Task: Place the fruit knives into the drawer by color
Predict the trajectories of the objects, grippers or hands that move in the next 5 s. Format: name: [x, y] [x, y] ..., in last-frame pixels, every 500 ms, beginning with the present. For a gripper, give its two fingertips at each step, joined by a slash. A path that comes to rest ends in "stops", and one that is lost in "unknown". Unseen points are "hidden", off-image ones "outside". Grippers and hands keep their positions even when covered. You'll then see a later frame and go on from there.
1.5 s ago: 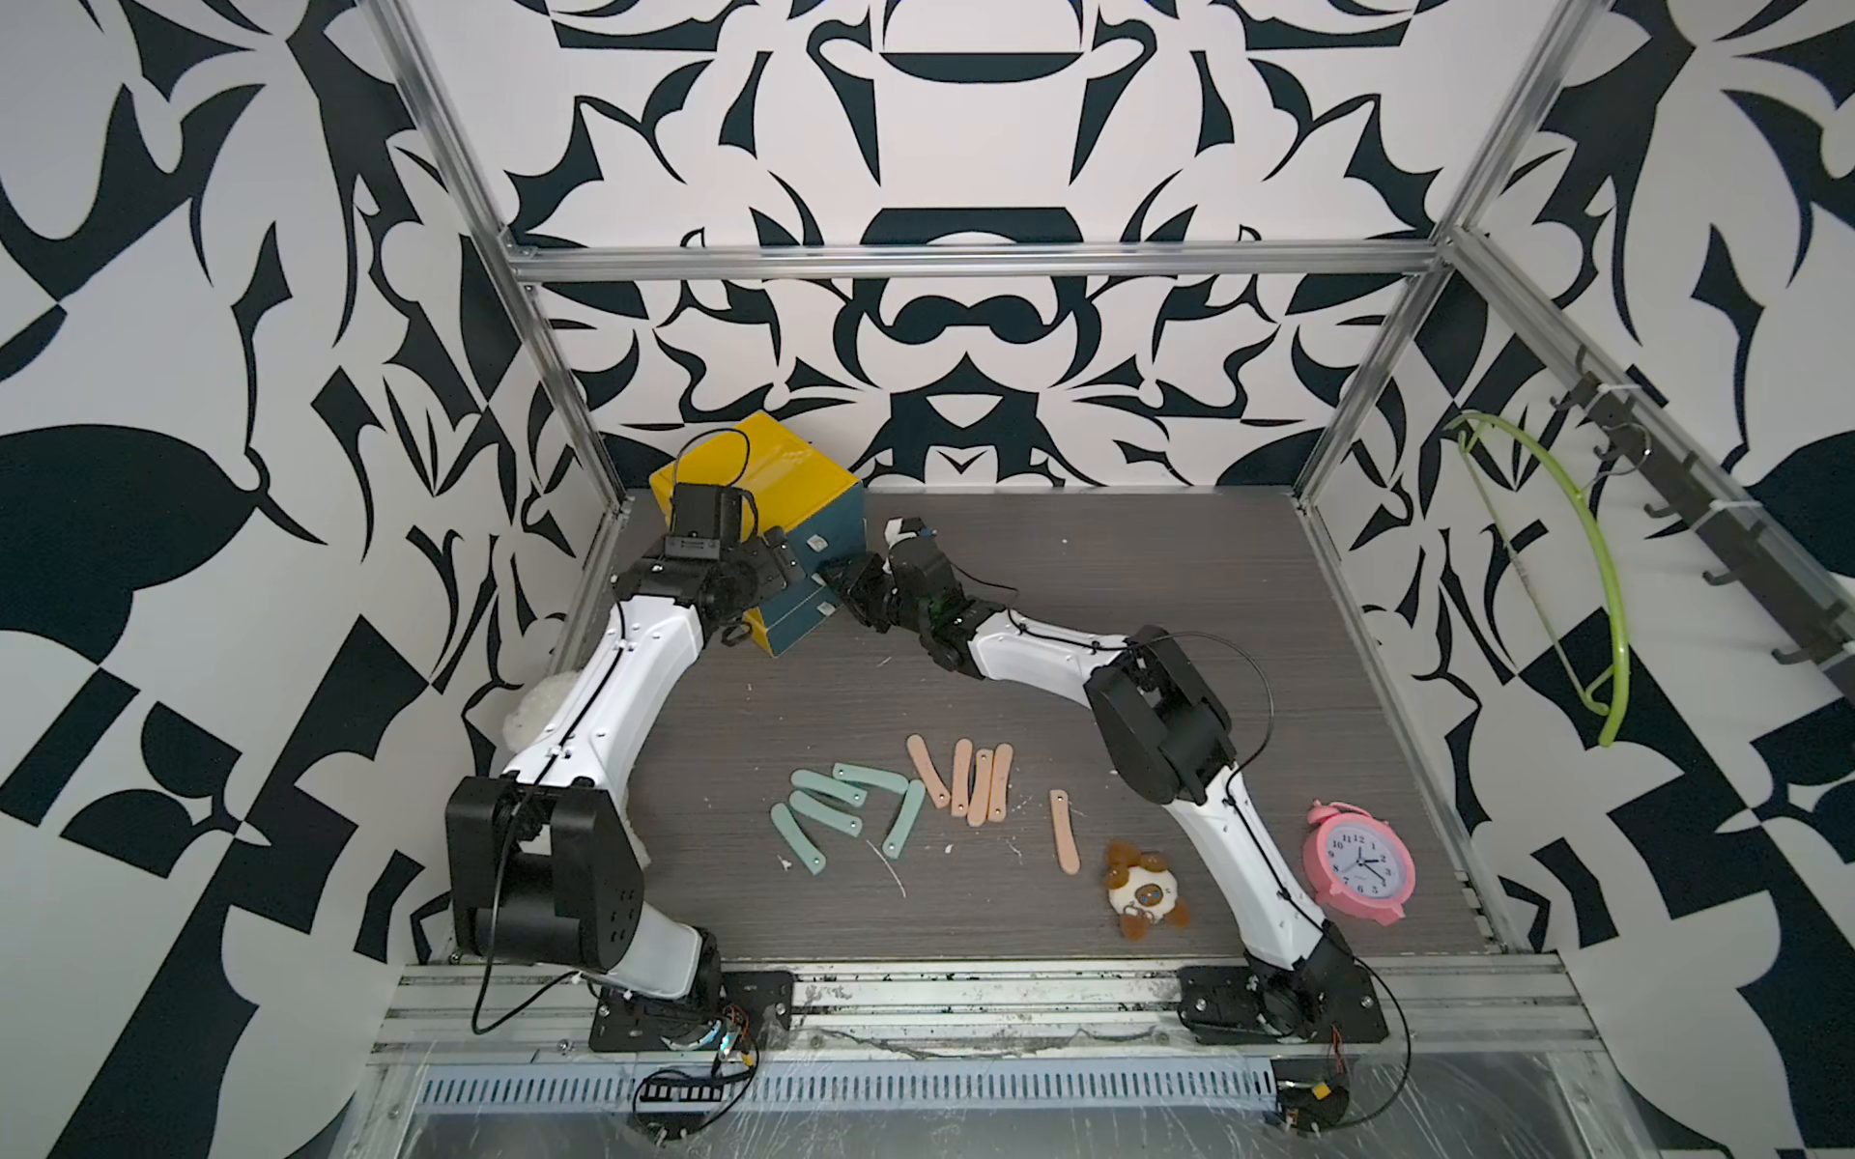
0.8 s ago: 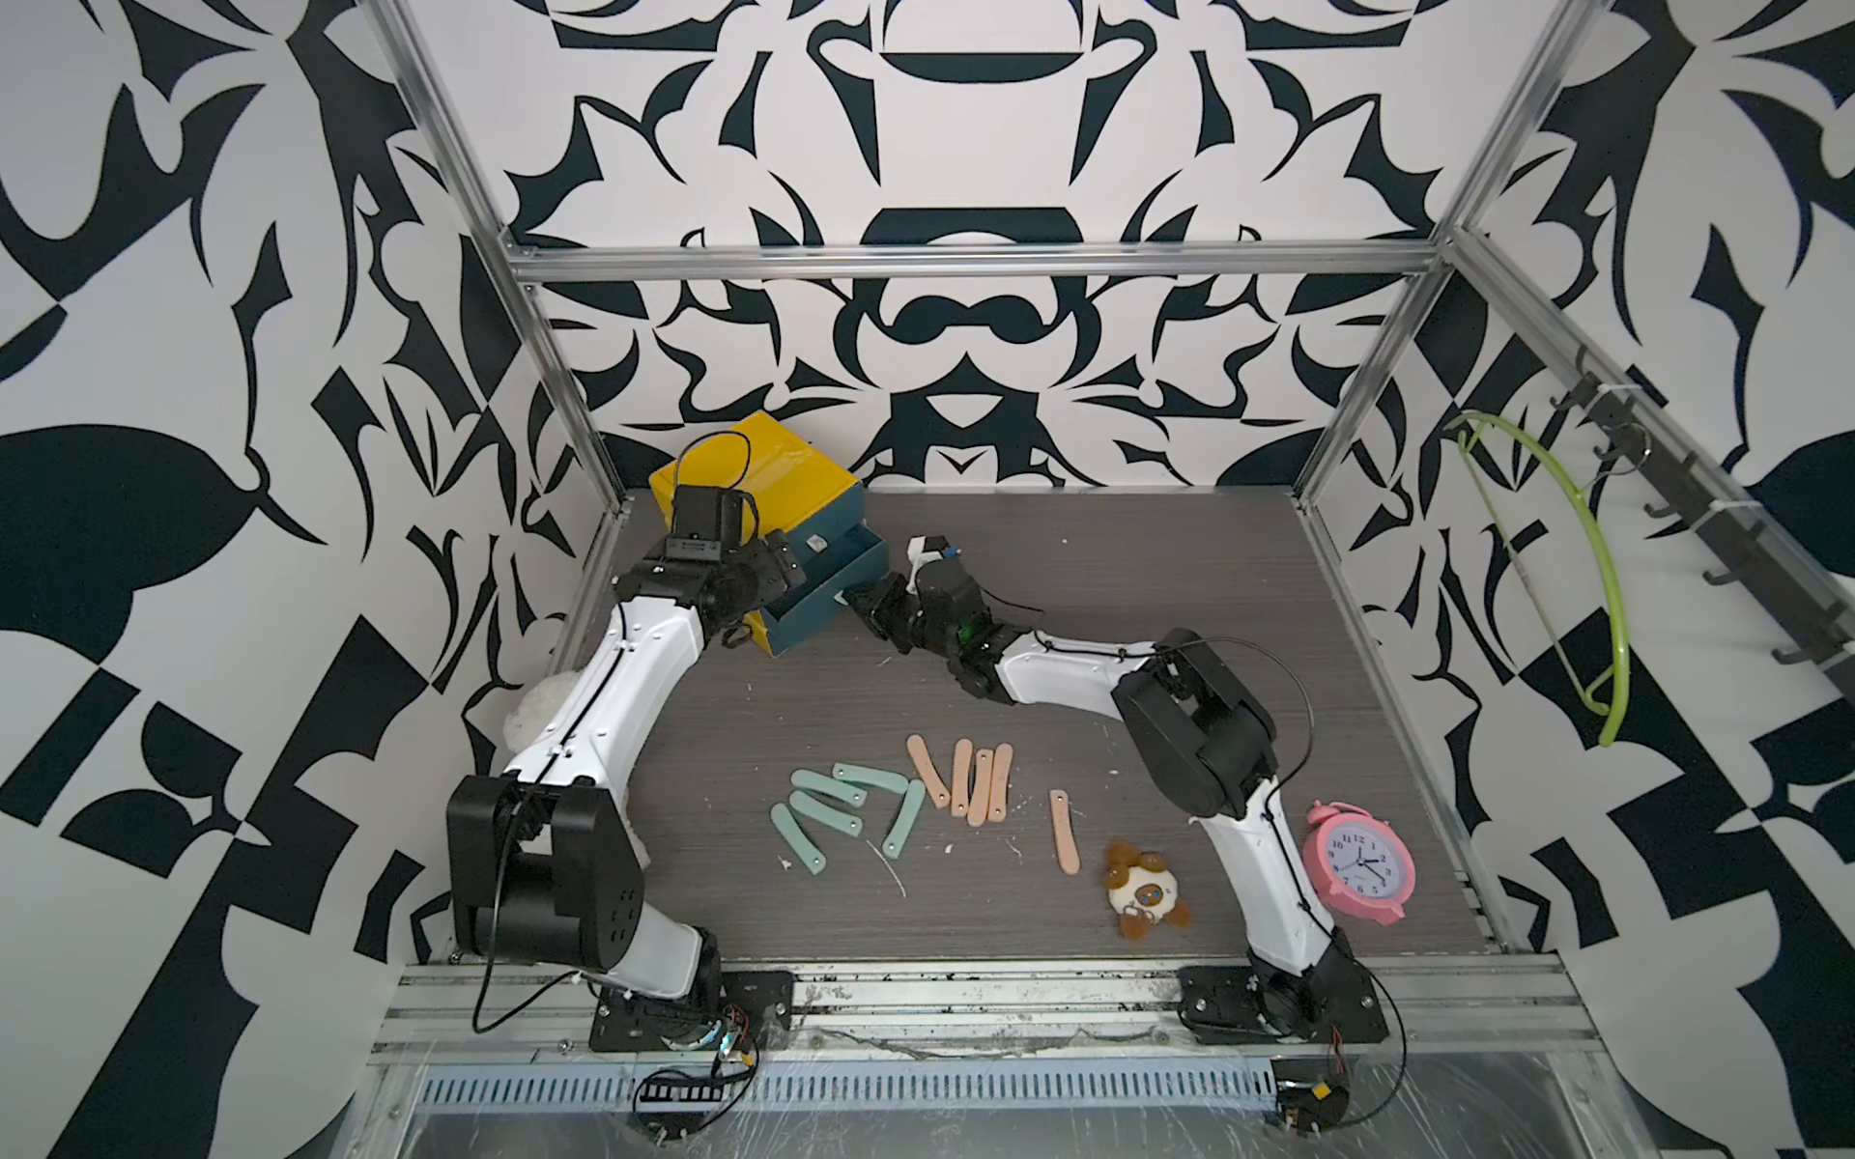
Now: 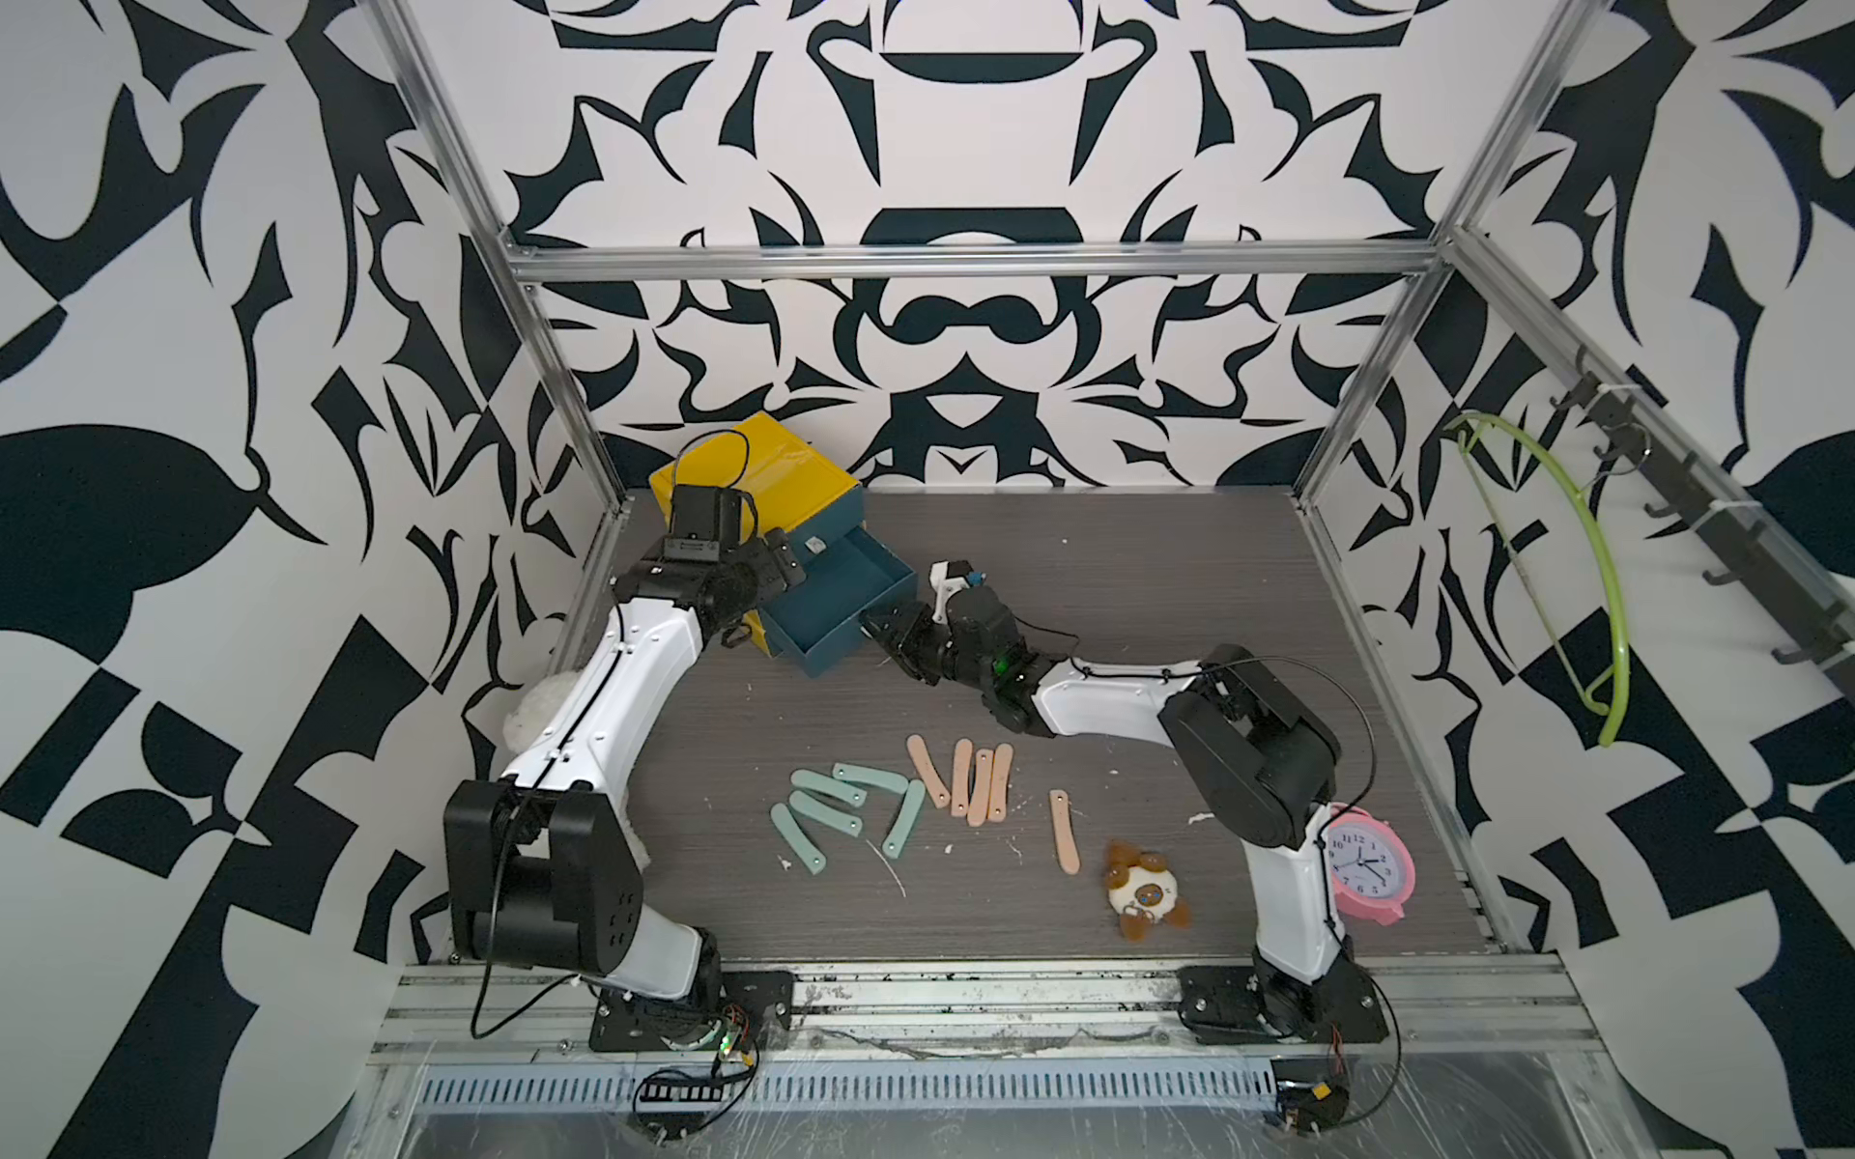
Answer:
pink fruit knife: [1064, 832] [1064, 832] [1064, 832] [1064, 830] [1064, 828] [1064, 826] hidden [888, 573] [872, 562] hidden hidden
left gripper: [785, 542]/[803, 577] [794, 595]/[811, 628] [802, 648]/[819, 680] [808, 666]/[825, 697] [814, 678]/[830, 710] [821, 690]/[835, 722] [827, 690]/[836, 724] [830, 691]/[839, 724] [836, 693]/[843, 726] [871, 706]/[875, 742] [937, 736]/[936, 773]
right gripper: [875, 620]/[870, 632] [954, 696]/[965, 704] [1033, 772]/[1060, 776] [1045, 800]/[1072, 801] [1047, 821]/[1071, 820] [1046, 835]/[1066, 833] [964, 701]/[977, 708] [881, 579]/[889, 591] [865, 554]/[872, 574] [921, 584]/[927, 613] [1038, 667]/[1043, 696]

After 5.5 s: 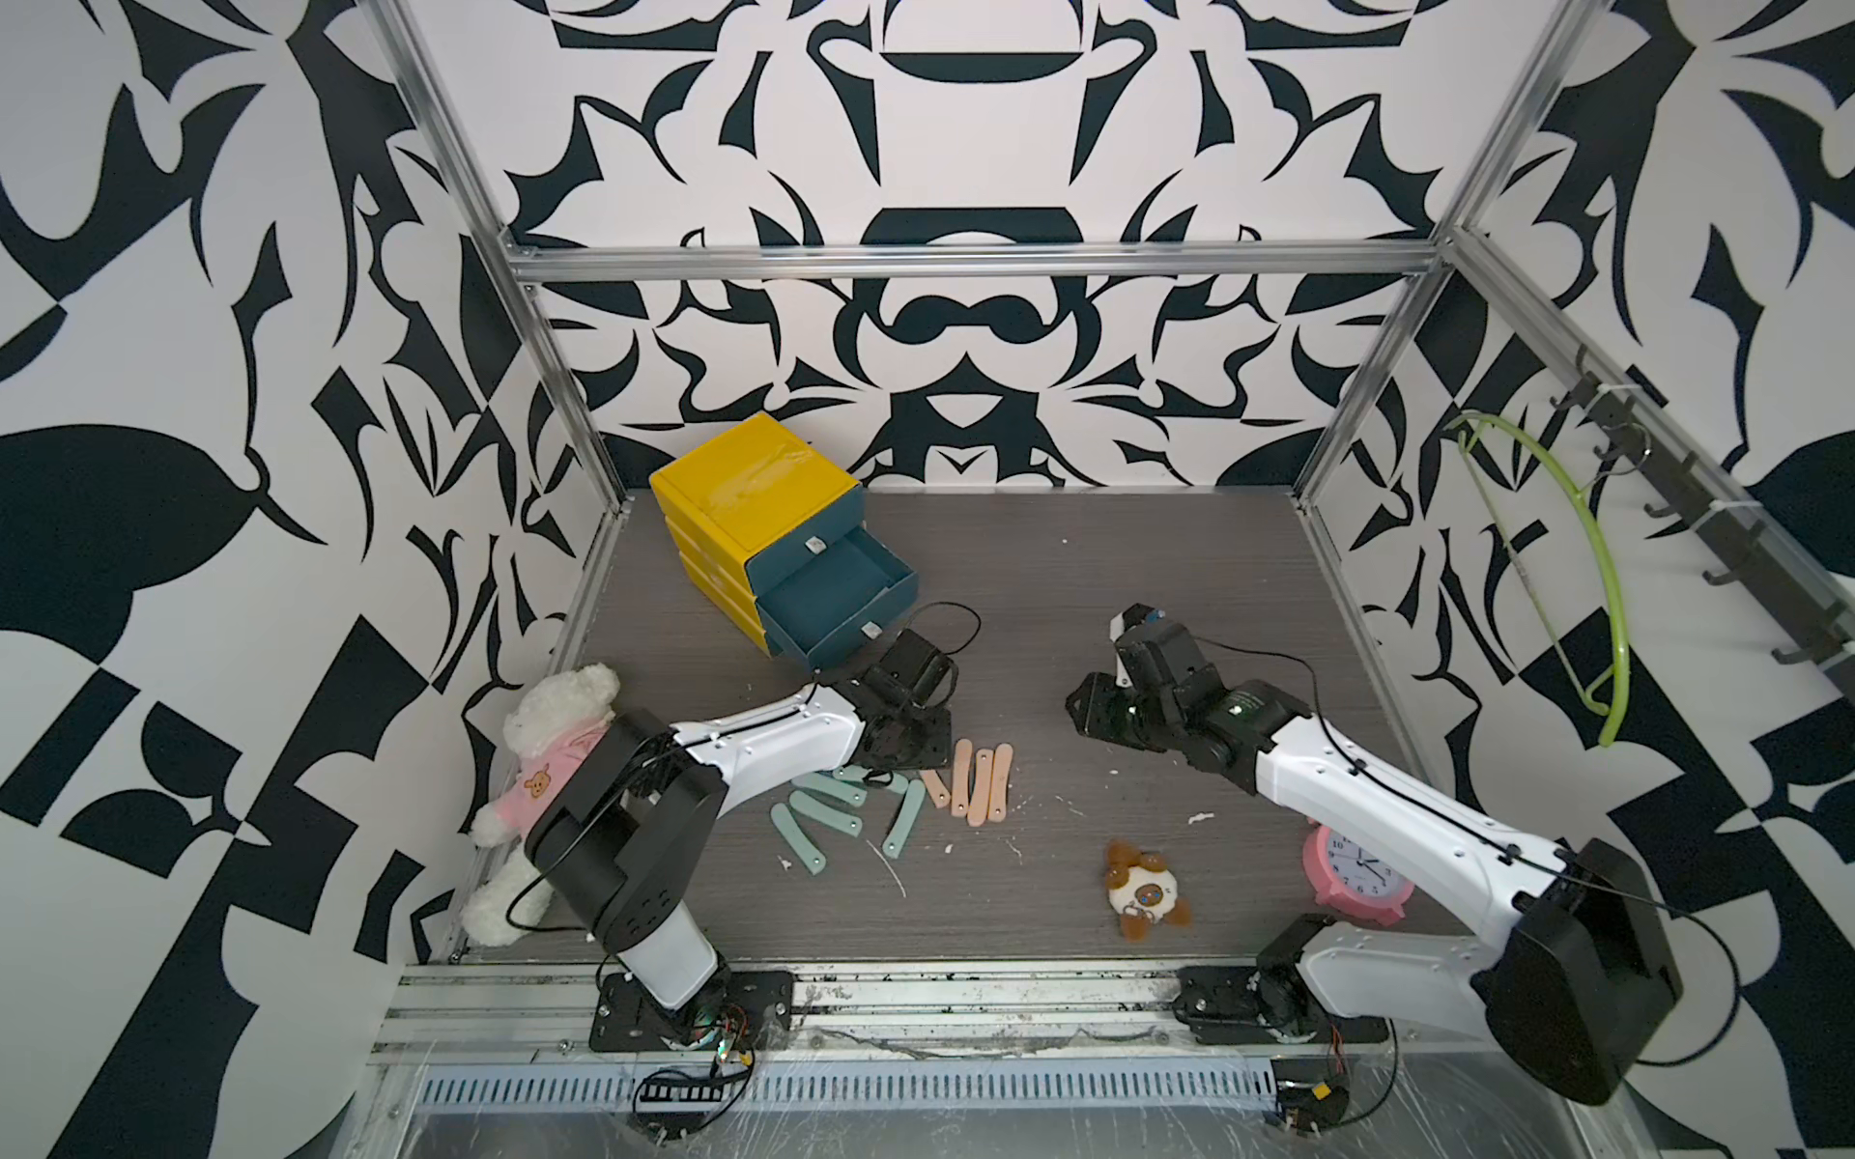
pink fruit knife: [927, 771] [930, 771] [929, 771] [928, 771] [942, 736] hidden hidden hidden hidden [841, 603] [841, 603]
left gripper: [945, 739]/[933, 771] [940, 746]/[925, 765] [939, 755]/[923, 766] [939, 764]/[922, 770] [923, 669]/[906, 677] [891, 596]/[876, 604] [901, 584]/[883, 600] [920, 606]/[905, 641] [922, 667]/[923, 721] [874, 708]/[877, 760] [868, 710]/[874, 762]
right gripper: [1070, 698]/[1078, 727] [1078, 700]/[1087, 729] [1080, 697]/[1090, 726] [1078, 696]/[1090, 725] [1078, 694]/[1088, 723] [1075, 697]/[1087, 726] [1071, 703]/[1083, 732] [1042, 725]/[1054, 754] [987, 764]/[1002, 788] [944, 779]/[967, 788] [943, 784]/[965, 785]

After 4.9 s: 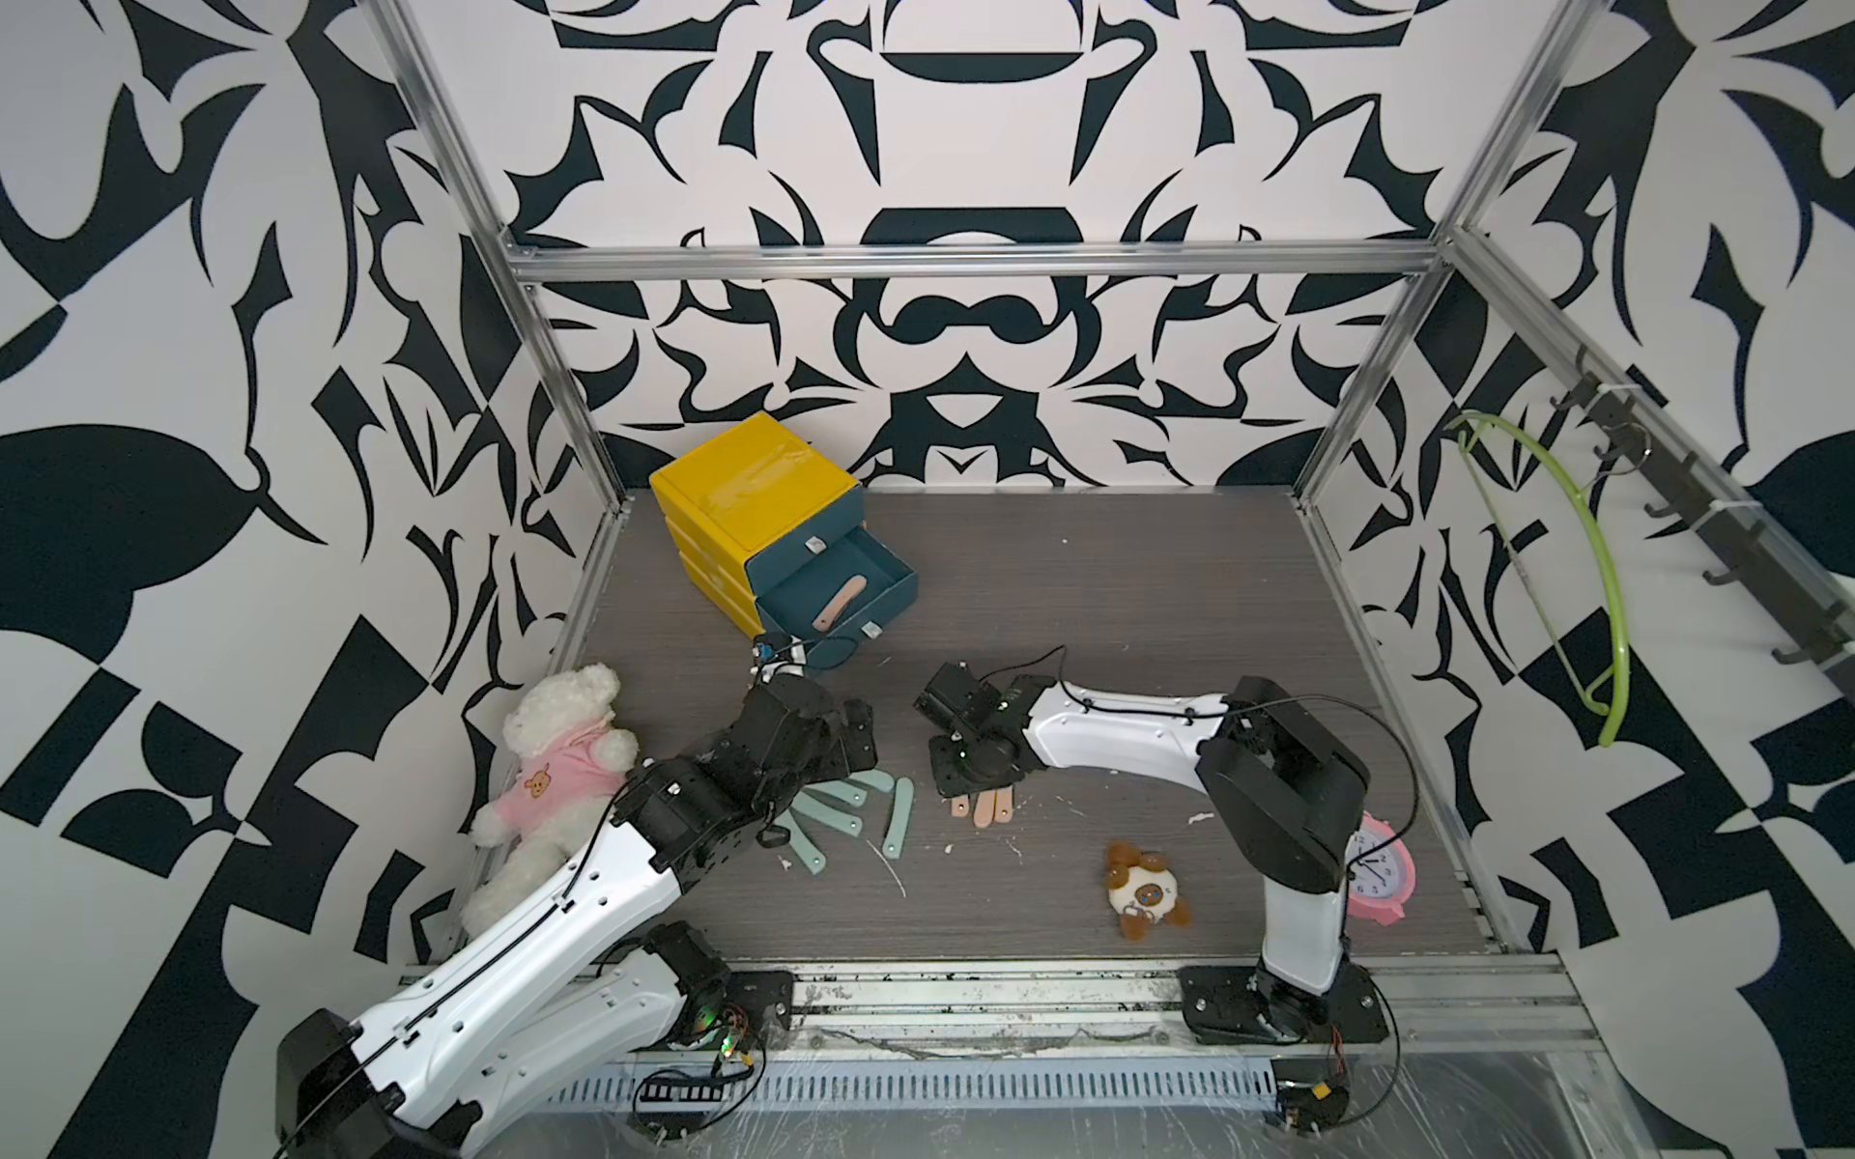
pink fruit knife: [959, 777] [962, 774] [951, 747] [900, 644] [868, 571] [860, 600] stops
left gripper: [870, 710]/[875, 762] [864, 710]/[870, 762] [857, 717]/[866, 768] [842, 746]/[851, 796] [839, 753]/[847, 802] [843, 748]/[851, 800] [868, 735]/[874, 790] [899, 733]/[901, 788] stops
right gripper: [942, 785]/[965, 788] [945, 779]/[965, 777] [938, 760]/[955, 756] [894, 657]/[908, 664] [867, 556]/[875, 571] [867, 542]/[873, 571] [910, 565]/[918, 596] [989, 714]/[1005, 739] [978, 809]/[1004, 821] [981, 834]/[1007, 842] [973, 827]/[993, 832]

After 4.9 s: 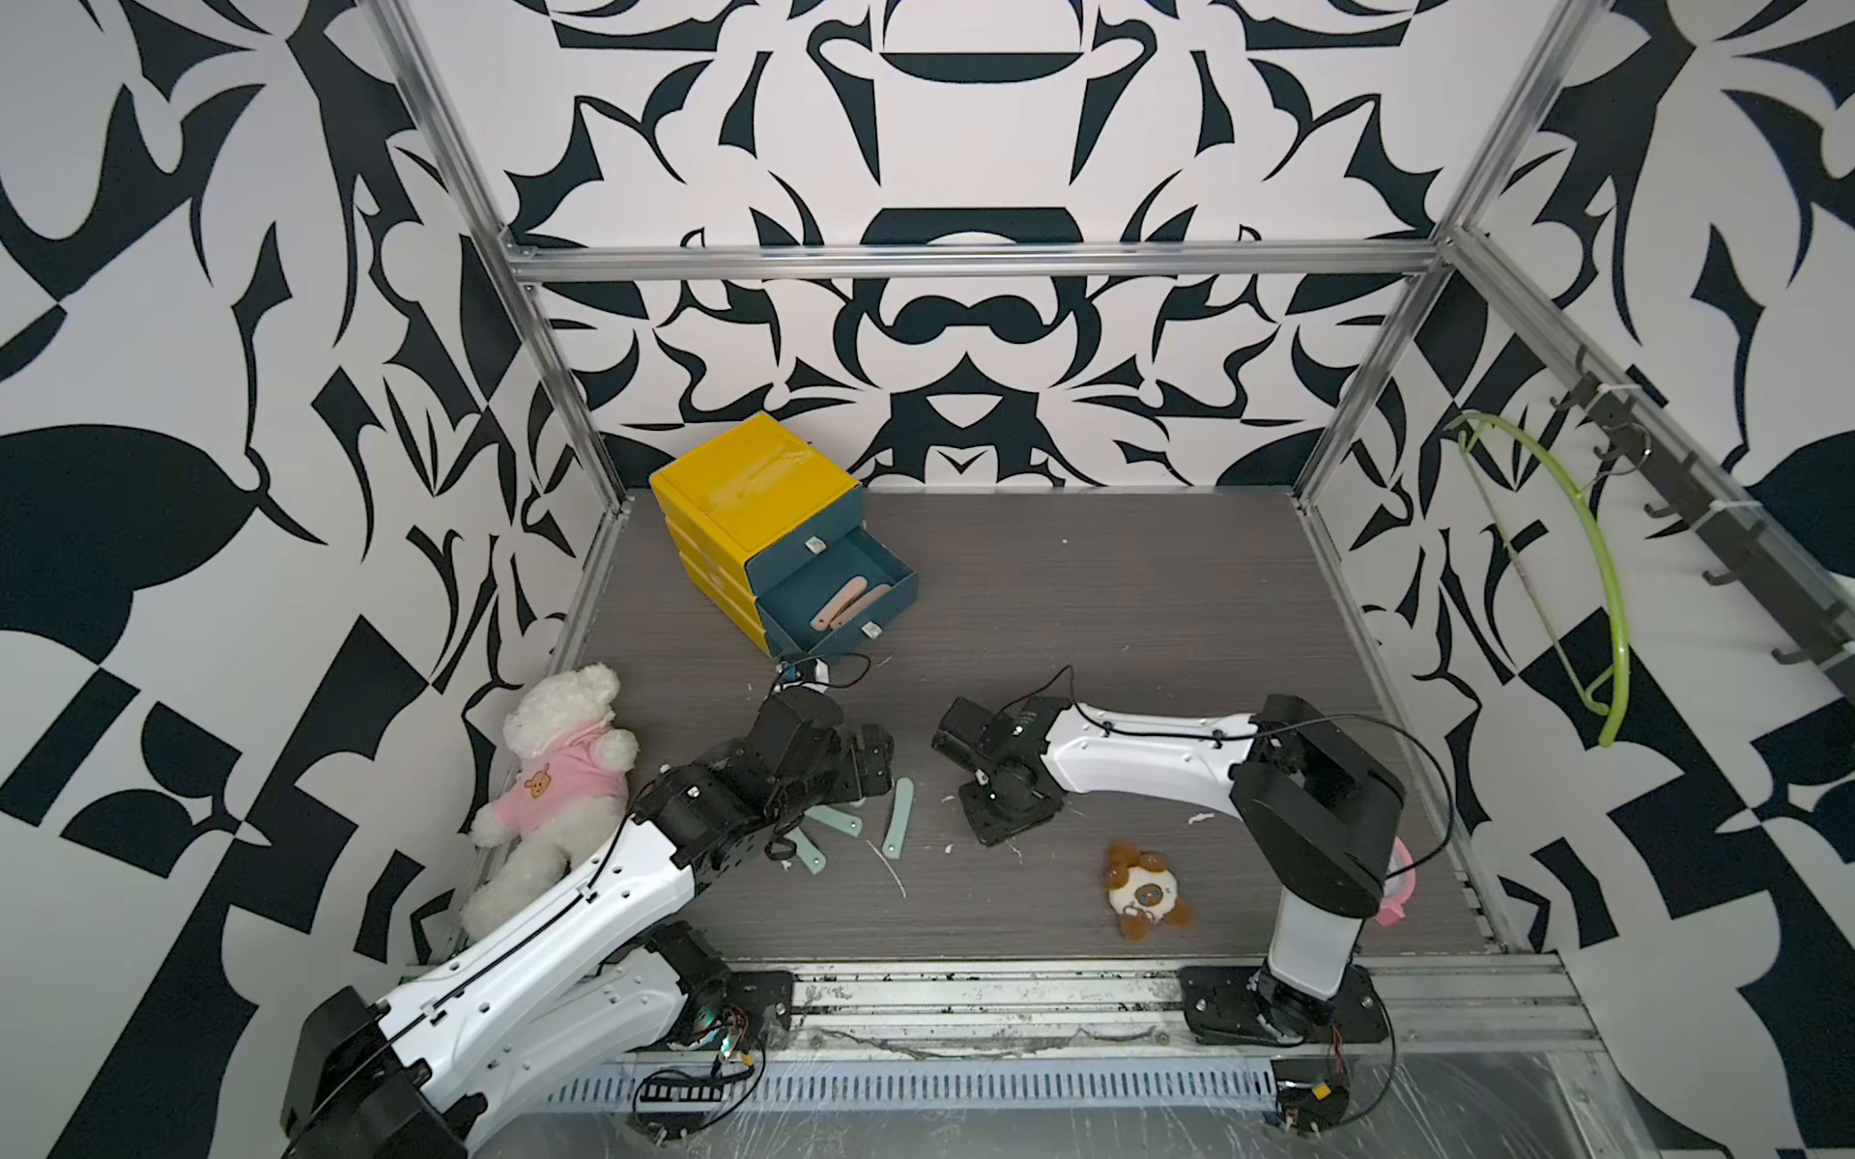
pink fruit knife: hidden hidden [968, 756] [881, 585] [870, 545] [839, 581] stops
left gripper: [887, 733]/[890, 788] [884, 733]/[886, 791] [875, 739]/[878, 794] [864, 750]/[870, 808] [858, 756]/[864, 814] [866, 749]/[871, 807] [932, 730]/[933, 783] [1010, 752]/[1007, 800] [1044, 773]/[1035, 811] [1072, 791]/[1055, 822] [1068, 794]/[1053, 818]
right gripper: [974, 829]/[994, 834] [968, 813]/[985, 816] [968, 791]/[985, 794] [884, 617]/[896, 623] [867, 559]/[875, 571] [869, 546]/[875, 576] [1016, 582]/[1026, 612] [1108, 613]/[1115, 645] [1123, 625]/[1128, 657] stops

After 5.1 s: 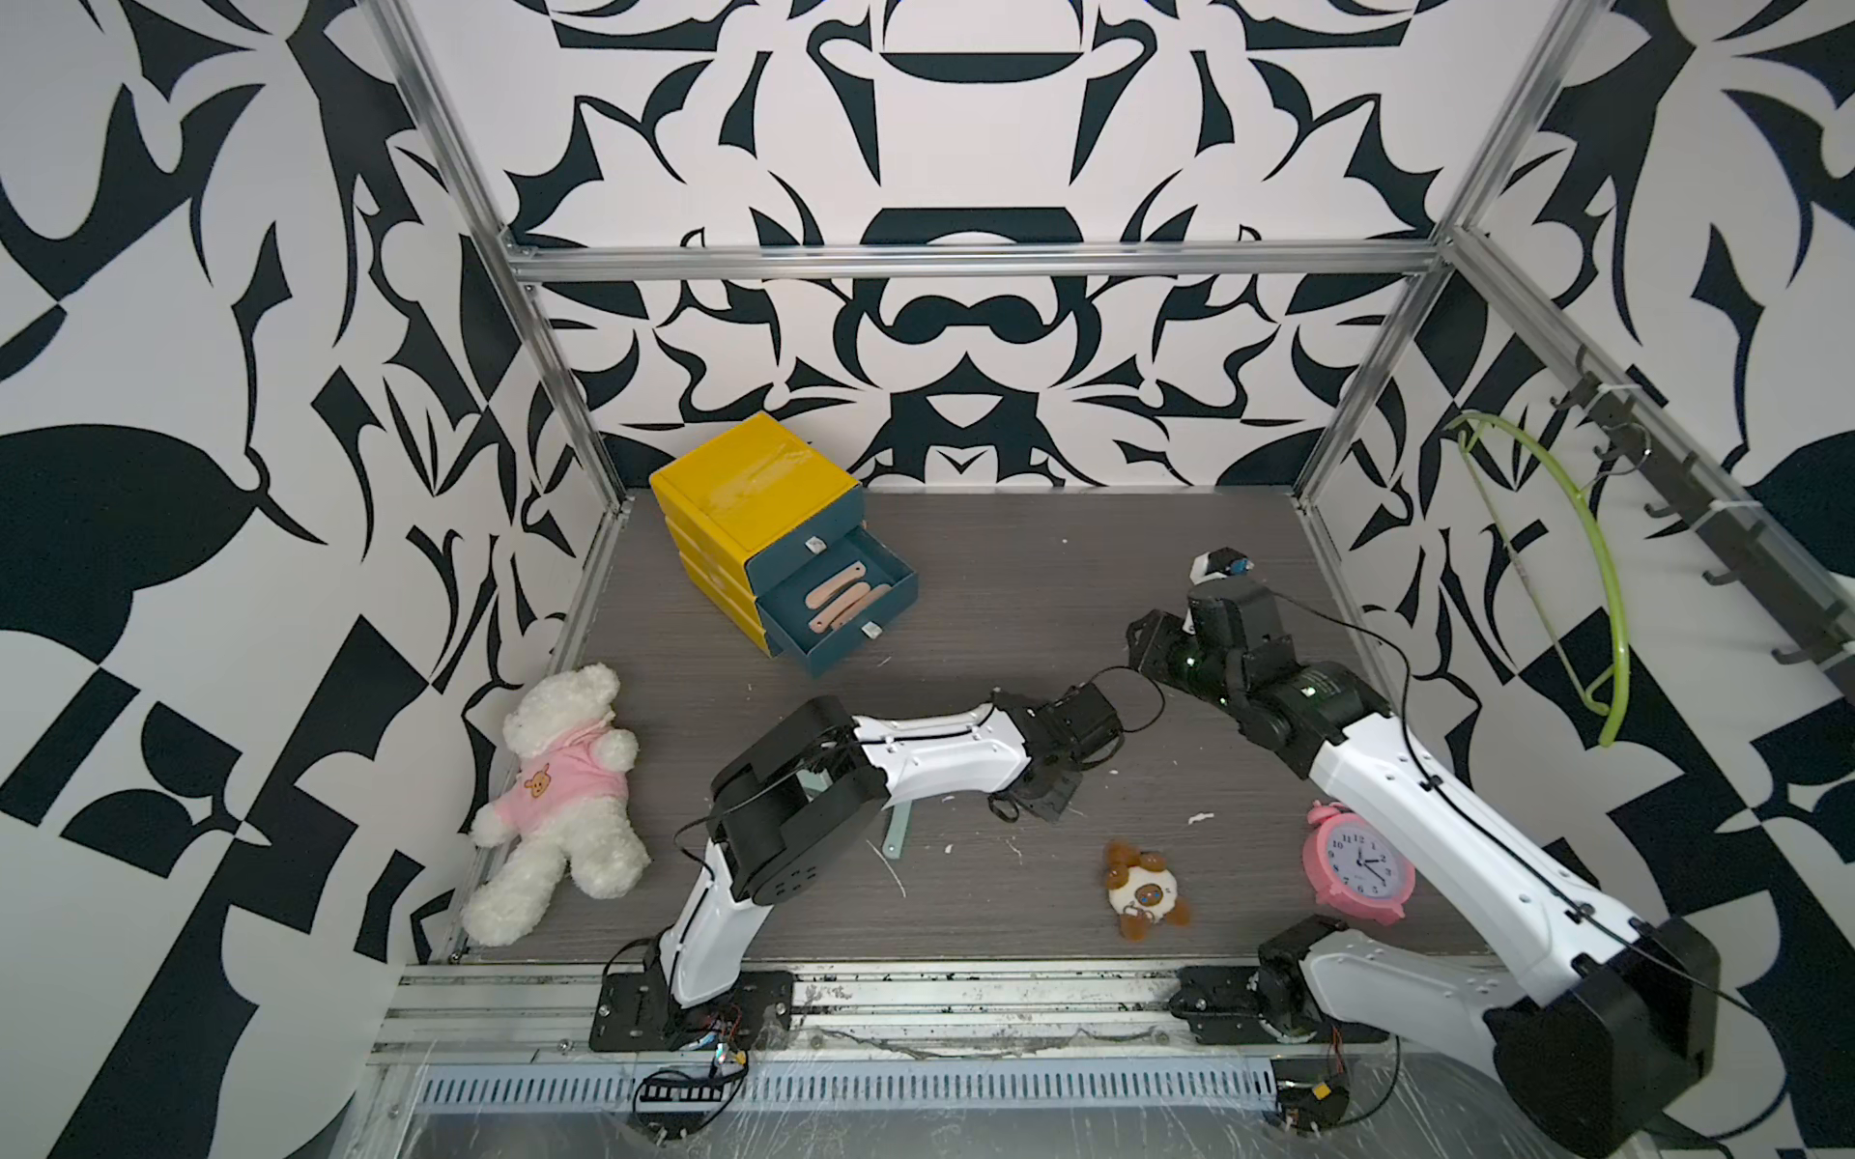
teal middle drawer: [838, 594] [838, 594] [838, 594] [838, 594] [838, 594] [838, 594] [833, 592] [814, 576] stops
left gripper: [1067, 794]/[1052, 817] [1000, 779]/[985, 788] [923, 641]/[909, 649] [885, 569]/[869, 594] [875, 527]/[874, 572] [796, 498]/[806, 542] stops
right gripper: [1127, 632]/[1133, 664] [1125, 635]/[1130, 666] [1116, 635]/[1122, 666] [1084, 640]/[1093, 671] [1019, 652]/[1030, 682] [939, 643]/[950, 670] [882, 619]/[889, 636] [843, 588]/[846, 602] [837, 585]/[841, 598] [829, 591]/[835, 603] [820, 611]/[828, 628]

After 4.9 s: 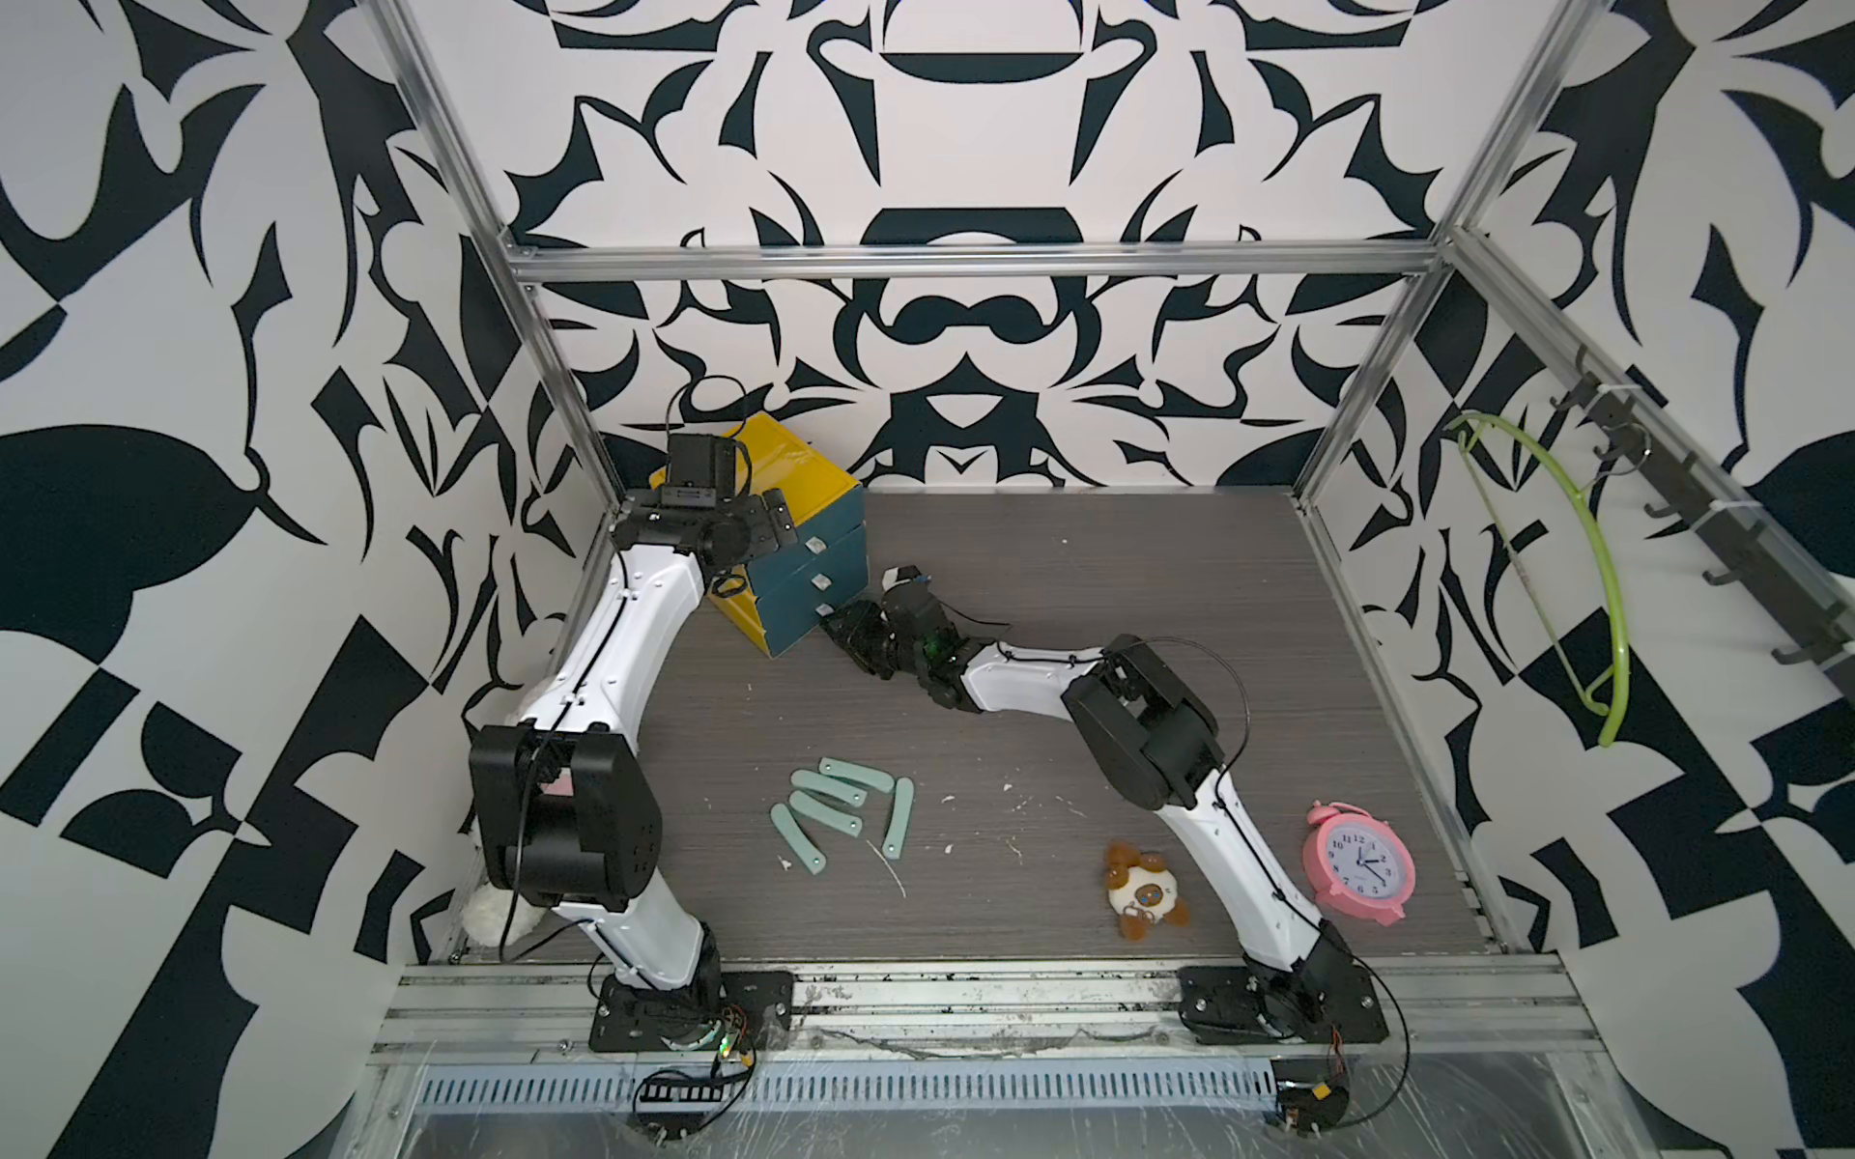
teal bottom drawer: [809, 606] [809, 606] [809, 606] [809, 606] [815, 611] [833, 626] [846, 637] stops
left gripper: [783, 495]/[794, 539] [783, 495]/[794, 539] [783, 495]/[794, 539] [783, 495]/[794, 539] [783, 495]/[794, 539] [783, 495]/[794, 539] [785, 503]/[797, 546] [800, 542]/[813, 584] [812, 608]/[823, 649] [806, 674]/[821, 714] [808, 685]/[823, 723]
right gripper: [820, 614]/[829, 632] [817, 597]/[823, 611] [823, 606]/[826, 614] [827, 607]/[830, 616] [838, 619]/[841, 628] [862, 645]/[865, 654] [883, 670]/[888, 681] [892, 689]/[905, 710] [896, 727]/[919, 756] [883, 823]/[908, 842] [877, 837]/[900, 853]

